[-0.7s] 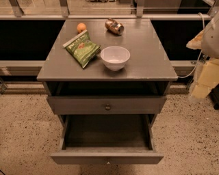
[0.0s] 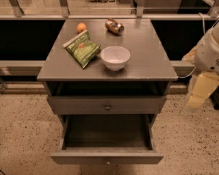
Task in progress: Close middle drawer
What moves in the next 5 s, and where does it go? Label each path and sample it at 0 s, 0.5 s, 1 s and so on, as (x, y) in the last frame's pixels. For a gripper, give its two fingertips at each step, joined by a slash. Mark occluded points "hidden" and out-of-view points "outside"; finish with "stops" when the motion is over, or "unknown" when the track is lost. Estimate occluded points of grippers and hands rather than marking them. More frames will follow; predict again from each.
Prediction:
robot gripper: (182, 59)/(188, 110) (174, 89)/(183, 141) (173, 102)/(185, 156) (153, 110)/(159, 162) (143, 113)/(146, 163) (138, 118)/(141, 167) (135, 128)/(137, 172) (133, 135)/(132, 173) (130, 145)/(127, 167) (126, 155)/(124, 161) (124, 163)/(123, 166)

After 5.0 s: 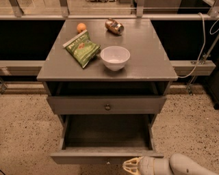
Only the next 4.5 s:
gray wooden drawer with knob: (107, 141) (107, 141) (107, 138) (107, 133) (107, 131) (107, 129) (107, 126) (107, 122) (107, 120) (107, 119)
robot gripper: (124, 163)/(123, 166) (124, 166)/(123, 169) (123, 162)/(122, 165) (121, 155)/(121, 157) (121, 151)/(120, 152) (121, 147)/(121, 149) (122, 139)/(121, 141) (122, 133)/(121, 134) stops

